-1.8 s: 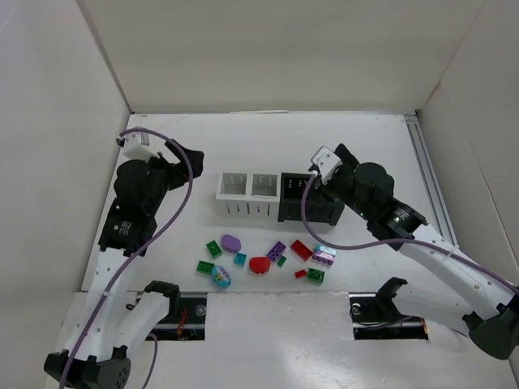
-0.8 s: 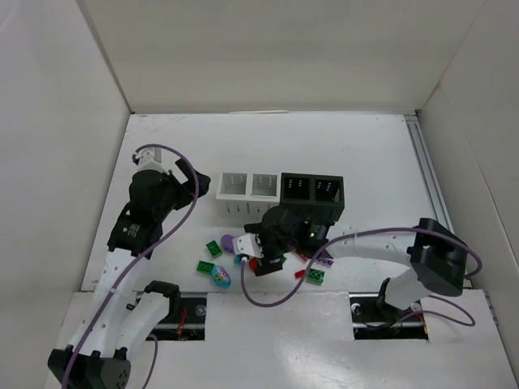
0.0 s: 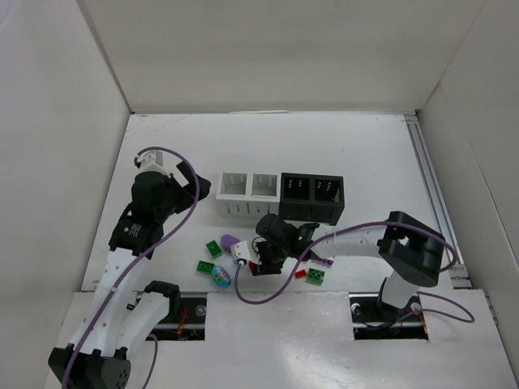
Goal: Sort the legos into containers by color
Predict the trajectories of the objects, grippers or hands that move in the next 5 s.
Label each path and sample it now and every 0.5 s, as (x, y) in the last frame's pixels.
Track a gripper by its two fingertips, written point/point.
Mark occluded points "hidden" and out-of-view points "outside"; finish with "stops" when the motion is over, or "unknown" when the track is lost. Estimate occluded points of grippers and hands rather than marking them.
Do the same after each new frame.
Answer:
red rounded lego piece: (259, 264) hidden (327, 170) (326, 187) (324, 199) (324, 199) (324, 199) (324, 199) (324, 199) (324, 199) hidden
robot's left gripper: (184, 195)/(209, 182) (183, 196)/(208, 183) (209, 196)/(234, 191) (257, 222)/(284, 229) (284, 235)/(314, 234) (293, 259)/(318, 249) (290, 258)/(310, 242) (285, 257)/(301, 242) (293, 252)/(305, 240) (291, 260)/(298, 254) (300, 204)/(309, 199)
robot's right gripper: (259, 273)/(256, 260) (261, 235)/(262, 219) (325, 179)/(335, 168) (323, 196)/(335, 181) (349, 189)/(374, 175) (383, 198)/(418, 192) (383, 203)/(417, 196) (382, 205)/(416, 198) (382, 206)/(416, 199) (383, 206)/(417, 199) (386, 206)/(422, 200)

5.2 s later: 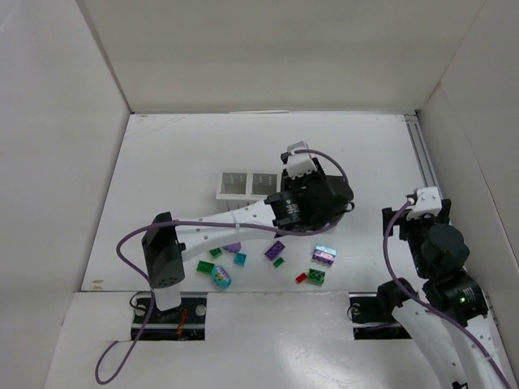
robot's left gripper: (305, 173)/(315, 169) (324, 166)/(334, 166) (323, 170)/(343, 172) (274, 182)/(307, 184) (221, 224)/(249, 217) (217, 229)/(245, 221) (218, 230)/(246, 222) (218, 230)/(247, 222) (218, 229)/(247, 221) (220, 229)/(249, 223) (243, 226)/(272, 230)
robot's right gripper: (389, 207)/(424, 201) (391, 207)/(427, 202) (389, 207)/(425, 202) (334, 226)/(351, 202) (299, 282)/(296, 256) (299, 287)/(299, 263) (296, 281)/(297, 264) (301, 282)/(303, 264) (299, 276)/(300, 272) (289, 243)/(290, 238) (324, 187)/(327, 183)

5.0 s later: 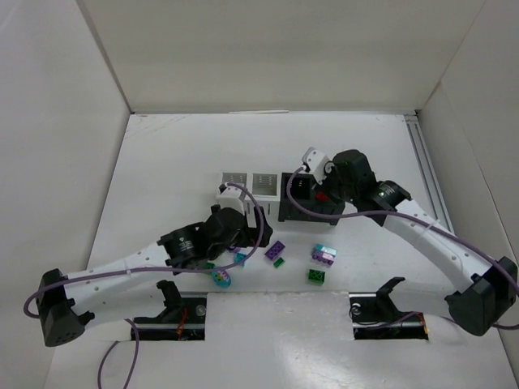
dark purple rectangular brick: (275, 250) (275, 250) hidden hidden hidden hidden (296, 196) hidden (294, 196) stops
robot's left gripper: (242, 226)/(271, 229) (251, 236)/(279, 244) (258, 242)/(283, 252) (269, 245)/(281, 251) (280, 233)/(289, 236) (297, 178)/(306, 180) (293, 178)/(311, 183) (241, 181)/(273, 177) (186, 217)/(209, 195) (180, 226)/(202, 202) (181, 225)/(203, 201)
robot's right gripper: (323, 188)/(326, 184) (321, 196)/(334, 176) (327, 201)/(341, 180) (332, 201)/(346, 181) (344, 205)/(363, 184) (337, 233)/(351, 211) (337, 234)/(350, 212) (283, 264)/(284, 238) (221, 258)/(222, 236) (222, 251)/(225, 230) (225, 248)/(229, 227)

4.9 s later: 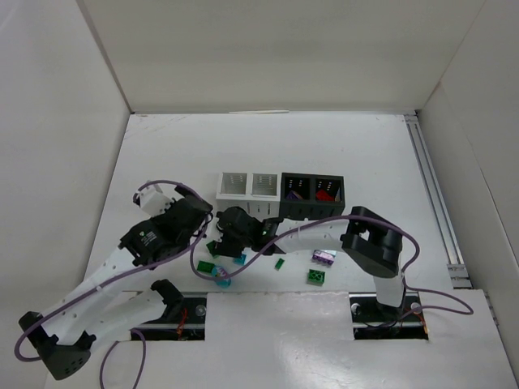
robot's left gripper: (181, 225)/(203, 201) (180, 220)/(202, 196) (182, 210)/(205, 186) (191, 203)/(217, 183) (197, 200)/(224, 183) (206, 205)/(235, 193) (215, 207)/(244, 199) (220, 212)/(249, 205) (222, 213)/(251, 207) stops
robot's right gripper: (225, 247)/(229, 226) (226, 248)/(228, 235) (234, 228)/(236, 213) (284, 192)/(290, 180) (287, 197)/(297, 177) (323, 222)/(344, 207) (314, 251)/(340, 244) (311, 247)/(338, 251) (313, 247)/(339, 252) (313, 246)/(333, 250) (311, 235)/(331, 235)

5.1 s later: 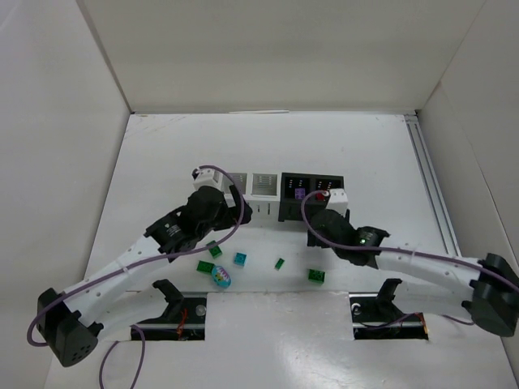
large teal brick: hidden (290, 203) (268, 212) (266, 212) (265, 211) (263, 208) (264, 209) (268, 217) (268, 218) (267, 216) (263, 210)
light purple scalloped brick: hidden (299, 211) hidden hidden hidden hidden (273, 210) (277, 218) (277, 218) (278, 215) (290, 207)
robot's left gripper: (222, 215)/(250, 209) (239, 206)/(262, 212) (255, 208)/(274, 218) (261, 210)/(271, 215) (264, 210)/(270, 213) (262, 207)/(268, 210) (262, 206)/(267, 213) (270, 217)/(273, 227) (271, 218)/(274, 228) (268, 214)/(271, 224) (264, 209)/(268, 219)
robot's right gripper: (309, 232)/(330, 230) (280, 214)/(290, 190) (260, 228)/(259, 202) (258, 228)/(256, 202) (257, 226)/(255, 200) (260, 232)/(258, 197) (288, 217)/(293, 183) (283, 233)/(276, 206) (275, 231)/(270, 212) (272, 226)/(270, 215) (291, 212)/(290, 202)

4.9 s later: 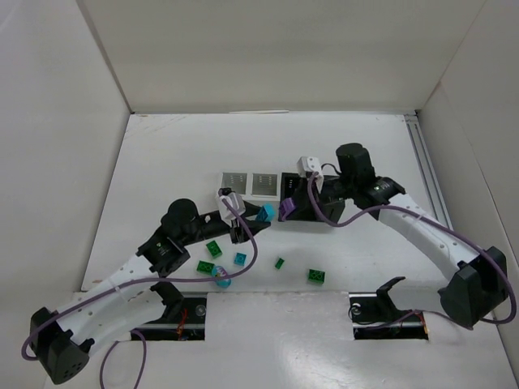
large teal brick: (265, 213) (251, 192) (247, 190) (255, 184) (261, 178) (268, 173) (267, 180) (265, 187) (264, 192) stops
light purple scalloped brick: (287, 209) (302, 194) (299, 183) hidden hidden (289, 193) stops
robot's left gripper: (266, 211)/(270, 221) (249, 193)/(257, 198) (245, 191)/(253, 193) (250, 188)/(258, 189) (263, 182)/(272, 183) (261, 178)/(270, 179) (256, 180)/(273, 181) (232, 184)/(262, 183) (203, 220)/(231, 209) (198, 230)/(223, 216) (200, 235)/(224, 219)
robot's right gripper: (285, 217)/(283, 207) (303, 201)/(305, 192) (298, 190)/(301, 181) (295, 195)/(304, 173) (328, 185)/(346, 160) (334, 199)/(351, 175) (334, 202)/(352, 178) (284, 242)/(287, 211) (247, 268)/(248, 242) (237, 260)/(238, 249) (237, 254)/(237, 244)

